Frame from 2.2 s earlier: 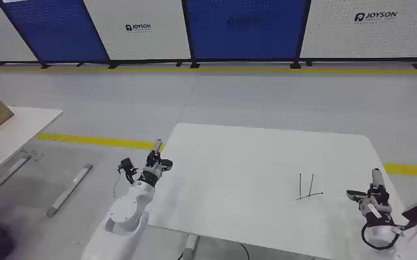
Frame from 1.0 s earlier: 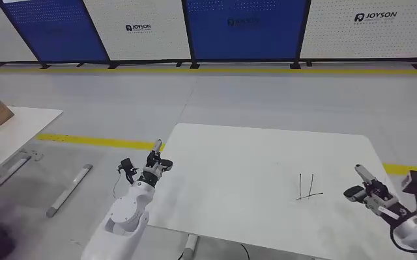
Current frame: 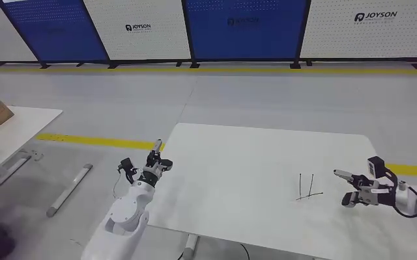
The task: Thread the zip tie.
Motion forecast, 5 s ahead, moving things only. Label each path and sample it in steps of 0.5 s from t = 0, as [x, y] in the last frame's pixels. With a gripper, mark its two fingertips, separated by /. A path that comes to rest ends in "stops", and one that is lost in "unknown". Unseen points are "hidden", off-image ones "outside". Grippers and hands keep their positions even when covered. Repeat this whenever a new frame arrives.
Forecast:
black zip tie: [310, 196] [310, 196] [310, 196] [310, 196] [310, 196] [310, 196] [310, 196] [309, 196] [309, 193] [308, 188] [304, 184]
robot's right gripper: [335, 171]/[341, 200] [320, 180]/[328, 204] [320, 180]/[329, 202] [315, 184]/[327, 201] [313, 183]/[323, 201] [315, 188]/[321, 198] [316, 189]/[321, 197] [318, 191]/[321, 196] [321, 191]/[321, 191] [327, 185]/[327, 185] [322, 177]/[321, 177]

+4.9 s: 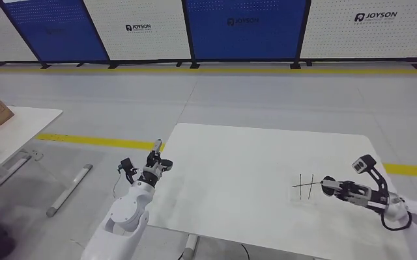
black zip tie: [308, 184] [296, 183] [296, 183] [292, 182] [281, 179] [272, 176] [267, 173] [261, 174] [258, 174] stops
robot's left gripper: [168, 161]/[159, 139] [168, 161]/[159, 139] [195, 165]/[193, 144] [194, 163]/[194, 144] [224, 179]/[237, 165] [226, 181]/[239, 168] [235, 186]/[251, 175] [248, 191]/[252, 172] [252, 188]/[254, 168] stops
robot's right gripper: [321, 182]/[320, 182] [310, 181]/[310, 181] [310, 181]/[310, 181] [308, 176]/[308, 176] [284, 177]/[284, 177] [282, 175]/[282, 175] [280, 172]/[280, 173] [271, 175]/[271, 175] [268, 175]/[268, 175] stops

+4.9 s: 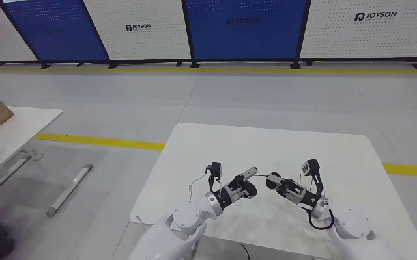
black zip tie: [255, 175] [255, 175] [255, 175] [255, 175] [255, 174] [255, 174] [255, 174] [247, 171] [243, 170] [238, 176] [238, 177]
robot's left gripper: [254, 187]/[256, 167] [256, 184]/[257, 164] [254, 181]/[256, 162] [259, 177]/[260, 167] [261, 173]/[261, 172] [261, 172]/[261, 172] [262, 173]/[262, 173] [252, 169]/[252, 169] [249, 168]/[249, 168] [242, 174]/[242, 174] [244, 176]/[244, 176]
robot's right gripper: [266, 176]/[266, 176] [266, 176]/[266, 176] [266, 176]/[266, 176] [266, 176]/[266, 176] [266, 176]/[266, 176] [266, 176]/[266, 176] [266, 176]/[266, 177] [286, 168]/[275, 183] [288, 167]/[276, 183] [292, 177]/[286, 192] [293, 178]/[287, 193]

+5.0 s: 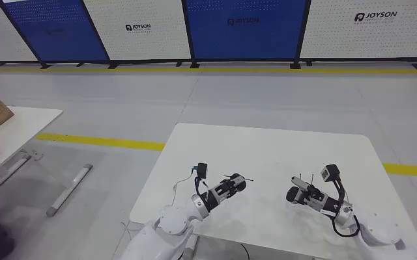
black zip tie: [238, 177] [231, 161] [219, 157] [226, 168] [231, 174] [232, 173] [230, 164] [228, 159] [236, 168] [242, 176] [242, 177]
robot's left gripper: [244, 176]/[244, 176] [237, 159]/[237, 159] [225, 154]/[225, 154] [228, 163]/[228, 163] [239, 175]/[239, 175] [238, 177]/[238, 177] [236, 159]/[236, 159] [235, 157]/[235, 157] [243, 164]/[243, 164] [249, 176]/[250, 176] [249, 176]/[249, 176]

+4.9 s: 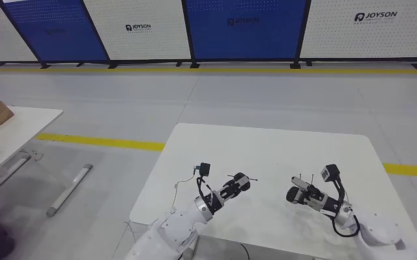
robot's right gripper: [293, 178]/[287, 193] [297, 181]/[289, 195] [314, 191]/[307, 200] [311, 181]/[323, 187] [295, 179]/[320, 185] [292, 176]/[322, 185] [290, 177]/[323, 185] [287, 180]/[323, 183] [288, 181]/[321, 184] [292, 184]/[313, 186] [295, 187]/[307, 188]

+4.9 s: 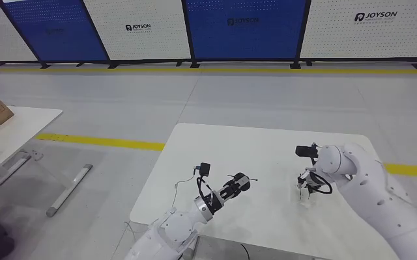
black zip tie: [300, 186] [300, 186] [300, 186] [300, 185] [299, 185] [299, 183] [305, 182] [304, 178] [301, 172] stops
robot's right gripper: [295, 187]/[308, 188] [294, 188]/[305, 189] [294, 188]/[303, 189] [293, 189]/[302, 190] [298, 189]/[298, 189] [297, 186]/[298, 186] [302, 181]/[302, 181] [303, 183]/[303, 183] [298, 167]/[298, 167] [294, 170]/[294, 170] [294, 170]/[294, 170]

